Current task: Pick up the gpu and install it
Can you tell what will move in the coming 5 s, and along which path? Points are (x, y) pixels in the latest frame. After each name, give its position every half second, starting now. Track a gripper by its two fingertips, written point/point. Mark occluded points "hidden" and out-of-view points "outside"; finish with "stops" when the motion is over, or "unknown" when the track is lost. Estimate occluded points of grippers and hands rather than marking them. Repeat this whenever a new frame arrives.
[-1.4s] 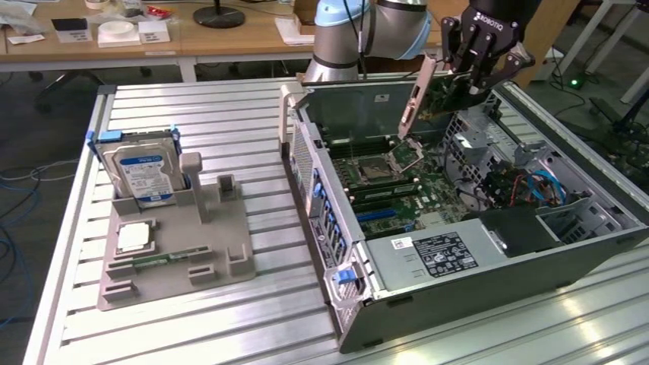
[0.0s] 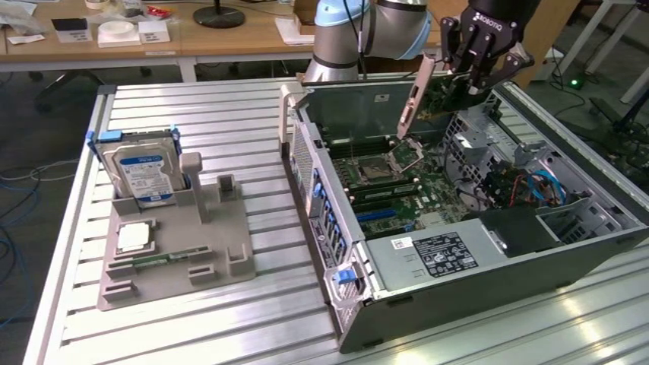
graphics card with metal bracket: (443, 96) (442, 98) (441, 99) (440, 101) (439, 102) (434, 106) (428, 110) (423, 114) (416, 118) (413, 121) (412, 123)
gripper: (451, 99)/(460, 106) (451, 99)/(460, 107) (449, 103)/(457, 110) (447, 105)/(455, 112) (446, 107)/(454, 114) (440, 112)/(447, 120) (434, 114)/(441, 122) (430, 119)/(436, 126) (425, 124)/(431, 131) (419, 126)/(425, 134) (420, 128)/(425, 135)

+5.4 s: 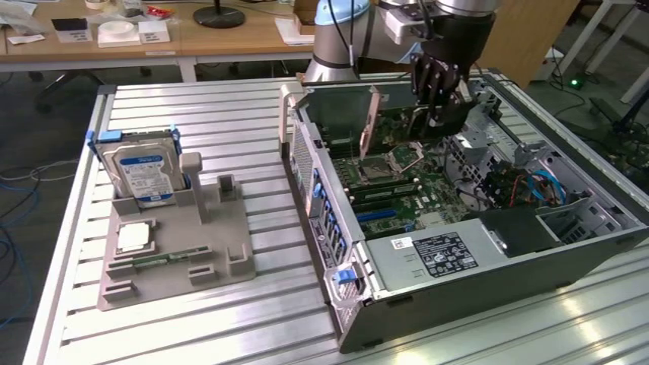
graphics card with metal bracket: (412, 125) (410, 130) (407, 134) (404, 139) (402, 142) (400, 145) (398, 148) (396, 152) (394, 156) (393, 159) (390, 164)
gripper: (420, 129)/(426, 137) (418, 133)/(423, 141) (418, 139)/(424, 147) (413, 144)/(418, 152) (409, 149)/(414, 157) (406, 152)/(411, 160) (405, 153)/(410, 161) (404, 156)/(409, 164) (403, 160)/(408, 169) (403, 165)/(408, 173) (399, 169)/(404, 177)

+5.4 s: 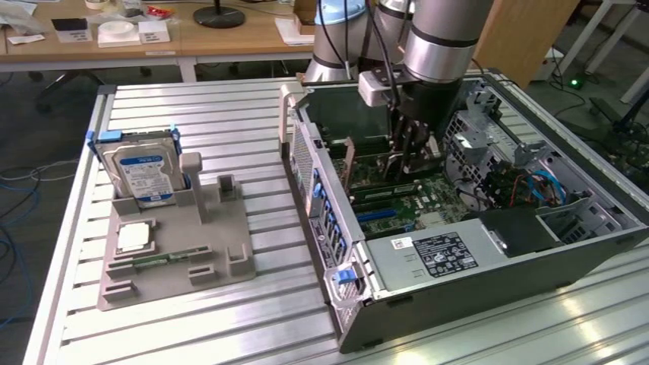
graphics card with metal bracket: (388, 167) (385, 171) (384, 174) (382, 176) (381, 180) (380, 183) (379, 186) (378, 188) stops
gripper: (397, 172)/(401, 181) (395, 176)/(400, 185) (391, 179)/(396, 188) (391, 181)/(396, 189) (392, 185)/(396, 193) (391, 187)/(395, 196) (389, 191)/(393, 199) (386, 193)/(391, 201) stops

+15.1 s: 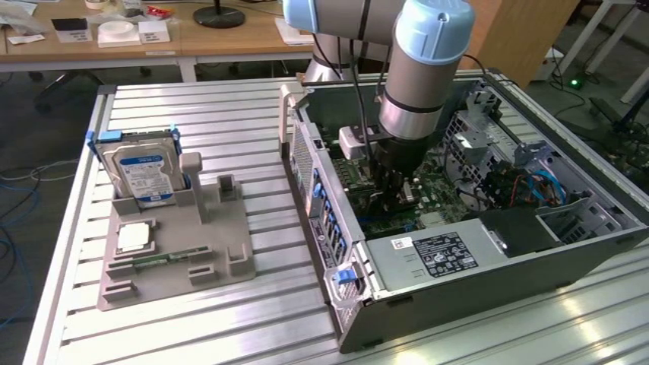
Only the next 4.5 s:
gripper: (379, 207)/(383, 216) (378, 209)/(382, 217) (377, 209)/(381, 218) (377, 209)/(381, 218) (378, 205)/(383, 217) (380, 200)/(386, 212) (383, 193)/(389, 205) (386, 186)/(392, 198) (388, 183)/(394, 195) (390, 188)/(391, 190)

